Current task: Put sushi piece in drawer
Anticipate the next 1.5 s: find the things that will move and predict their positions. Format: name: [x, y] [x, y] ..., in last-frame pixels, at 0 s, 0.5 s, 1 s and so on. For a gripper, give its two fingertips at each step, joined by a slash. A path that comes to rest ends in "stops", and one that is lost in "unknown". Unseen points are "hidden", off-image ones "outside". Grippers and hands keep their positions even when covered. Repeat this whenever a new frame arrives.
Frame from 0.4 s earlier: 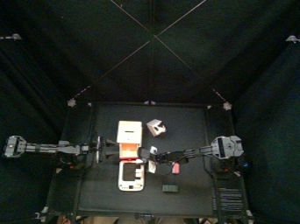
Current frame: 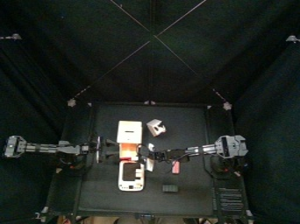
sushi piece: [135, 159] [128, 152] [127, 149] [127, 149]
robot's right gripper: [137, 163]/[137, 157] [127, 155]/[128, 149] [126, 153]/[128, 147] [126, 155]/[128, 146]

